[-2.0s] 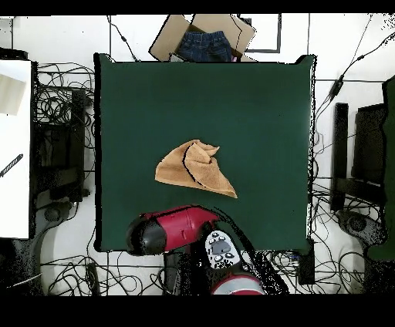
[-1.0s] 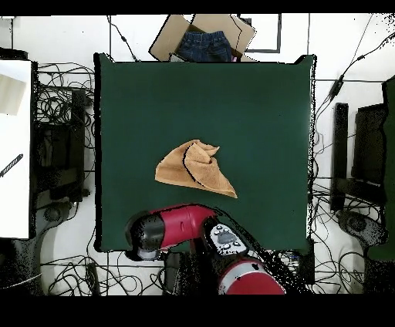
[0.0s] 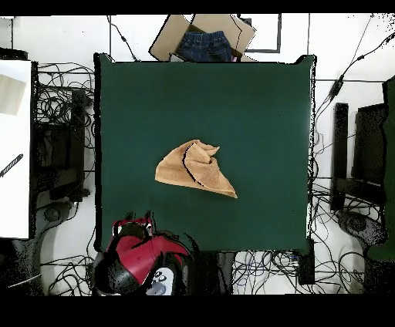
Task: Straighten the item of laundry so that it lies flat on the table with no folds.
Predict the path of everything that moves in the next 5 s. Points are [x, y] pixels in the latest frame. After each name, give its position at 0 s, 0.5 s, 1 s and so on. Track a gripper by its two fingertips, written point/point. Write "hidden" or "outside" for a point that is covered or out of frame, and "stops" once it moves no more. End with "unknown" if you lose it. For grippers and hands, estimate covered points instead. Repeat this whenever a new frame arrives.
gripper: [133, 211]/[146, 210] [139, 209]/[152, 207] [141, 210]/[154, 209] [142, 212]/[154, 211] [143, 211]/[155, 210] [145, 210]/[157, 210] [144, 210]/[156, 209] [142, 210]/[155, 209] [142, 210]/[154, 209] stops

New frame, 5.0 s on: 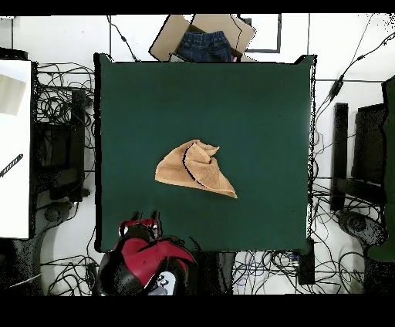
gripper: [139, 211]/[152, 210] [140, 211]/[152, 210] [141, 210]/[154, 209] [142, 210]/[154, 209] [142, 210]/[153, 209] [149, 209]/[149, 209] [150, 209]/[150, 209] [152, 208]/[152, 208] stops

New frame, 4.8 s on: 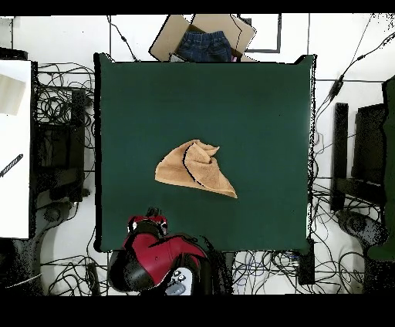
gripper: [154, 208]/[154, 208] [153, 208]/[153, 208] [147, 208]/[160, 207] [147, 208]/[159, 208] [147, 209]/[159, 208] [148, 214]/[161, 214] [150, 216]/[162, 215] [149, 215]/[161, 215] [148, 215]/[160, 214] stops

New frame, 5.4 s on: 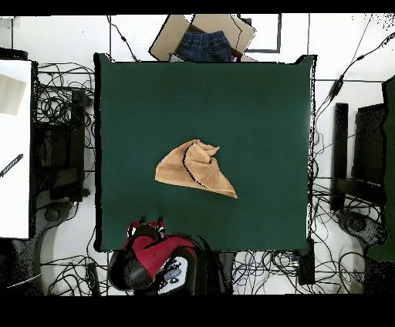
gripper: [145, 216]/[158, 215] [145, 216]/[158, 215] [145, 216]/[158, 215] [145, 216]/[158, 215] [145, 216]/[158, 215] [152, 214]/[164, 214] [167, 212]/[179, 211] [200, 208]/[211, 209] [213, 216]/[224, 216] [203, 213]/[214, 212] [193, 212]/[204, 210]

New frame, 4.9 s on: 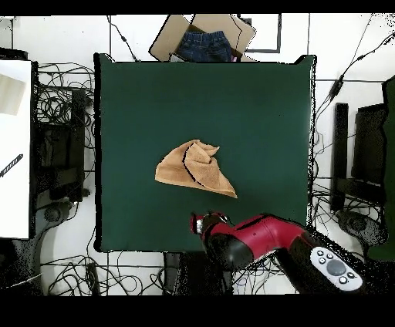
gripper: [195, 212]/[207, 210] [181, 212]/[192, 208] [173, 215]/[184, 211] [161, 220]/[172, 215] [142, 226]/[153, 222] [135, 228]/[147, 225] [133, 228]/[145, 226] [132, 229]/[144, 227] [129, 229]/[141, 227] [134, 226]/[146, 225] [149, 221]/[161, 220]

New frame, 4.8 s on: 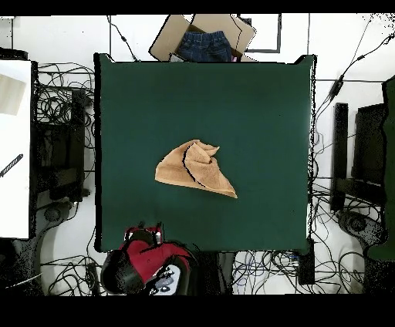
gripper: [144, 222]/[156, 221] [155, 220]/[167, 220] [154, 223]/[166, 222] [151, 232]/[163, 230] [150, 241]/[162, 239] [158, 237]/[170, 236] [160, 236]/[172, 236] [159, 232]/[171, 232] stops

